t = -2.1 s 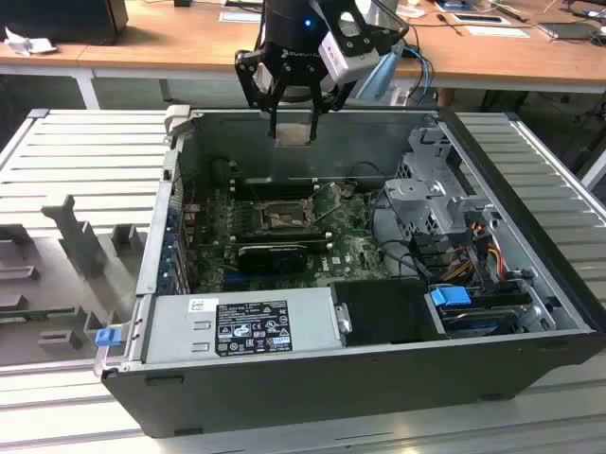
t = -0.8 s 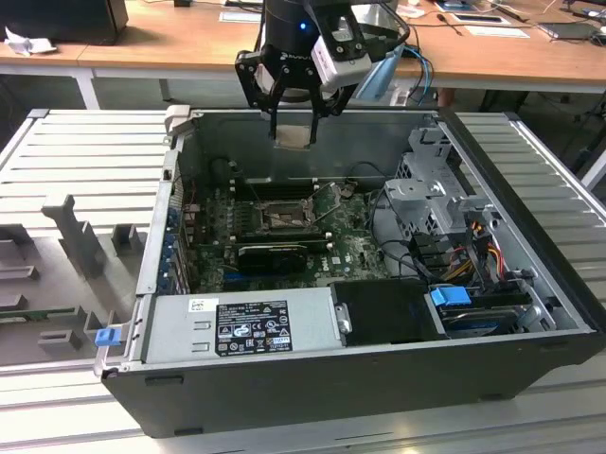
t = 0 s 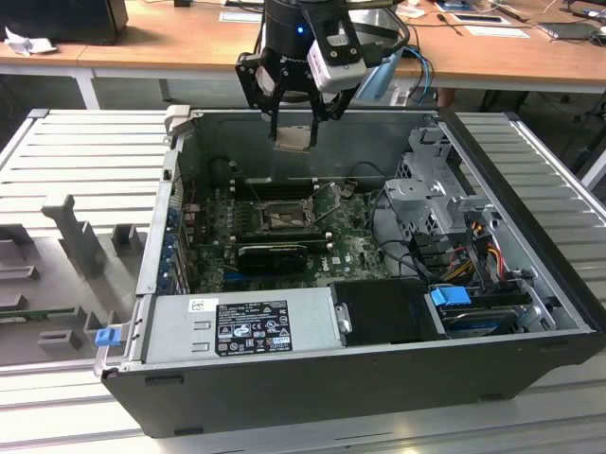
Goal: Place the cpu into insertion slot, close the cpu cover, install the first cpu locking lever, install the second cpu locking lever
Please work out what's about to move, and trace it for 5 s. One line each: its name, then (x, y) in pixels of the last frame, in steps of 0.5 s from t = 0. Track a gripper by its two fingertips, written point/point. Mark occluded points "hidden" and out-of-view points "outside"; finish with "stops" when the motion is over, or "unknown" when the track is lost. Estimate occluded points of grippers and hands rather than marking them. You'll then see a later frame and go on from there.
gripper: (311, 143)/(278, 139) (311, 144)/(278, 138) (312, 144)/(279, 138) (312, 145)/(281, 138) (313, 147)/(283, 137) (313, 148)/(284, 137) (314, 150)/(287, 137) (314, 152)/(289, 137) (314, 153)/(291, 137) stops

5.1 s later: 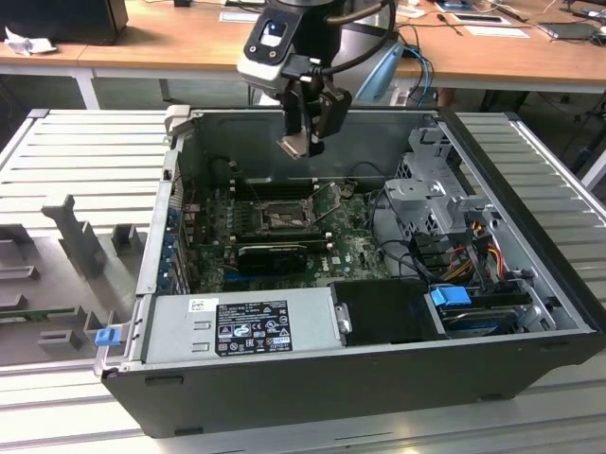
silver square CPU: (298, 144) (299, 145) (299, 147) (300, 149) (300, 152) (300, 155) (300, 158) (300, 162) (299, 164) stops
gripper: (313, 156)/(295, 138) (313, 156)/(296, 138) (312, 158)/(298, 139) (312, 160)/(299, 141) (311, 164)/(300, 145) (309, 169)/(302, 148) (307, 172)/(301, 152) (307, 174)/(301, 154) (306, 176)/(300, 156) stops

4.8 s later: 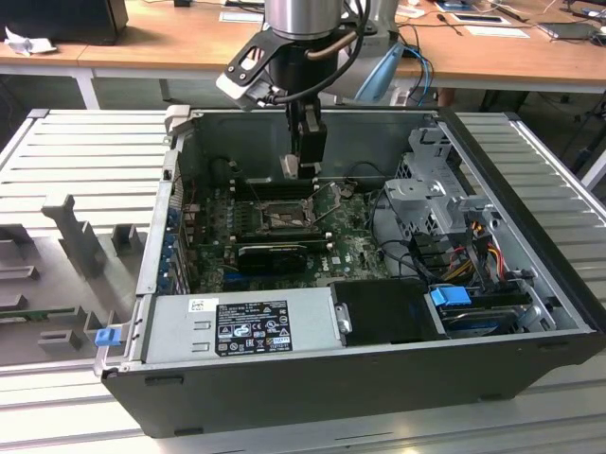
silver square CPU: (299, 166) (299, 171) (298, 175) (297, 180) (295, 186) (295, 191) (294, 196) (292, 200) (290, 203) stops
gripper: (306, 178)/(300, 158) (305, 182)/(300, 162) (304, 188)/(300, 167) (303, 193)/(300, 173) (301, 199)/(298, 178) (300, 204)/(297, 183) (299, 209)/(296, 189) (298, 214)/(295, 194) (294, 215)/(291, 195) stops

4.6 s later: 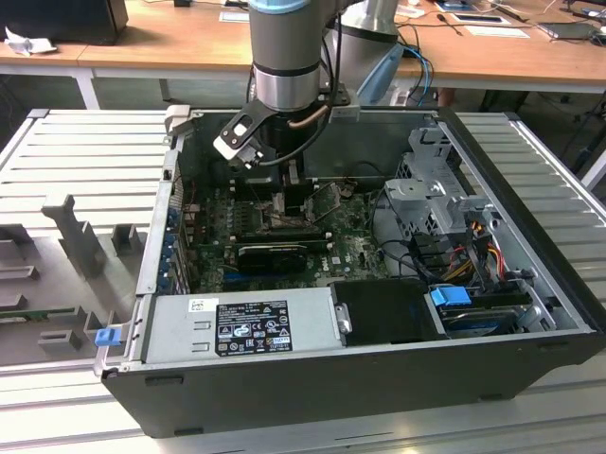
gripper: (292, 216)/(289, 196) (291, 218)/(288, 199) (290, 219)/(287, 199) (289, 220)/(286, 201) (288, 222)/(286, 203) (288, 225)/(286, 206) stops

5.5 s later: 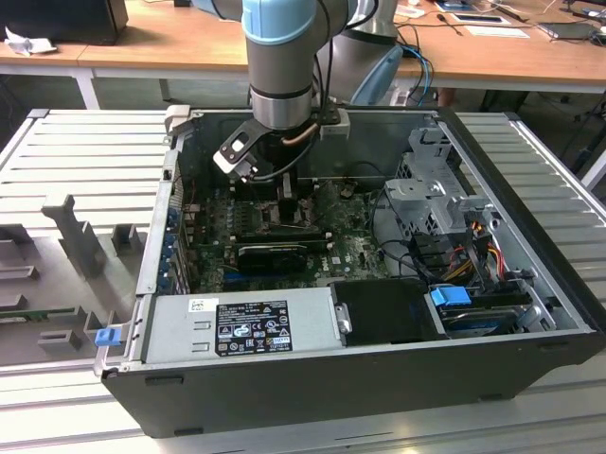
gripper: (287, 223)/(286, 206) (287, 216)/(286, 211) (287, 212)/(287, 211) (287, 209)/(287, 209) (288, 208)/(288, 208) (294, 208)/(294, 208) (295, 204)/(295, 203) (296, 192)/(296, 191) (306, 191)/(306, 191) (314, 190)/(314, 190) (320, 188)/(320, 188)

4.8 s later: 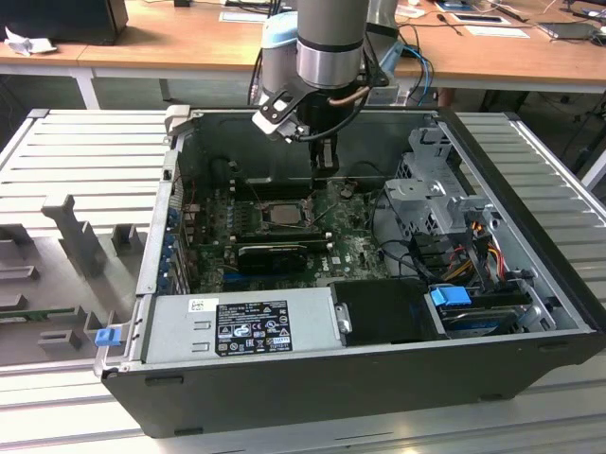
metal CPU socket cover: (324, 202) (324, 202) (324, 202) (324, 202) (324, 202) (323, 202) (320, 201) (314, 200) (308, 202) (301, 206) (295, 209)
gripper: (319, 189)/(319, 189) (325, 188)/(325, 188) (334, 188)/(333, 188) (340, 188)/(340, 188) (346, 189)/(346, 189) (345, 194)/(345, 194) (339, 194)/(339, 194) (332, 194)/(332, 194) (323, 195)/(323, 195) (310, 198)/(310, 198) (305, 204)/(305, 203)

